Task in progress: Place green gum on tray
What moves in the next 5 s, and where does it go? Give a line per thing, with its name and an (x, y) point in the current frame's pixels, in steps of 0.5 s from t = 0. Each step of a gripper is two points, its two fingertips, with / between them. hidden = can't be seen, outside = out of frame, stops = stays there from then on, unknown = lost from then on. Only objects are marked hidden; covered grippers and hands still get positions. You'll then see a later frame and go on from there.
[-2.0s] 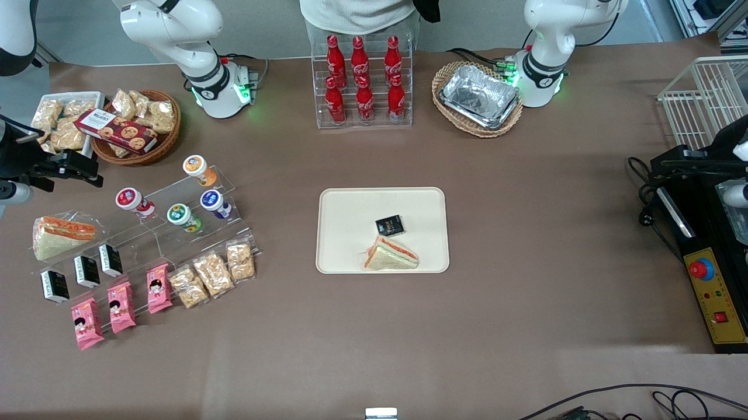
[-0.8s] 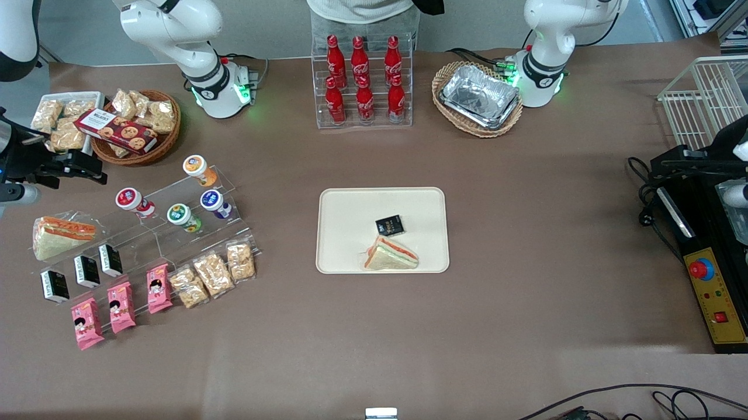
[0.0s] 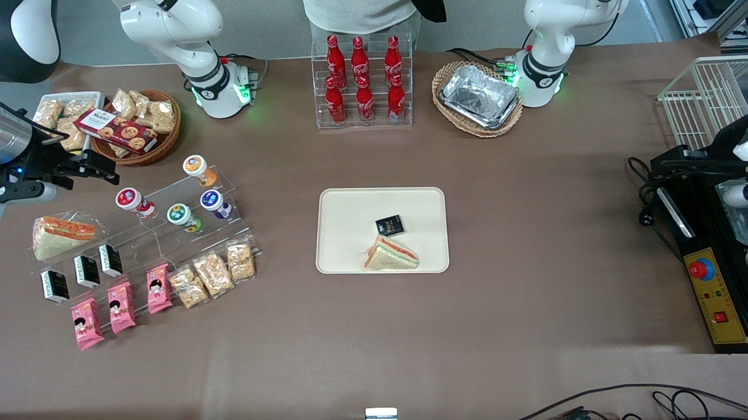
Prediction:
gripper: (75, 186)/(117, 181) (97, 184)/(137, 178) (116, 195)/(154, 189) (134, 207)/(170, 203) (149, 219)/(182, 215) (157, 224)/(189, 220) (160, 222)/(191, 218) (163, 222)/(192, 219) (167, 223)/(191, 220) (170, 223)/(189, 220) (161, 226)/(181, 223)

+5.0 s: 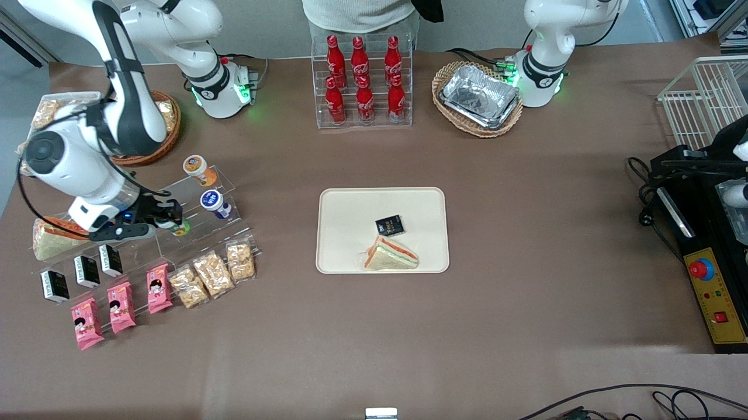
green gum bottle: (173, 223) (155, 209) (196, 193) hidden hidden hidden hidden hidden hidden hidden (339, 210)
gripper: (158, 225)/(179, 222) (134, 211)/(157, 207) (176, 190)/(200, 188) (240, 170)/(264, 171) (295, 181)/(317, 185) (322, 200)/(341, 206) (326, 211)/(344, 216) (329, 209)/(347, 213) (325, 206)/(351, 213) (324, 206)/(353, 214) (306, 207)/(338, 214)

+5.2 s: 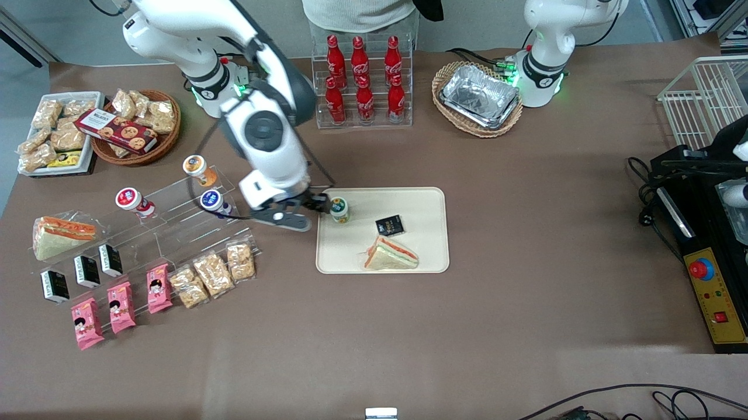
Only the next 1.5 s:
gripper: (288, 207)/(321, 214) (204, 213)/(242, 217) (118, 209)/(157, 208) (57, 194)/(97, 193)

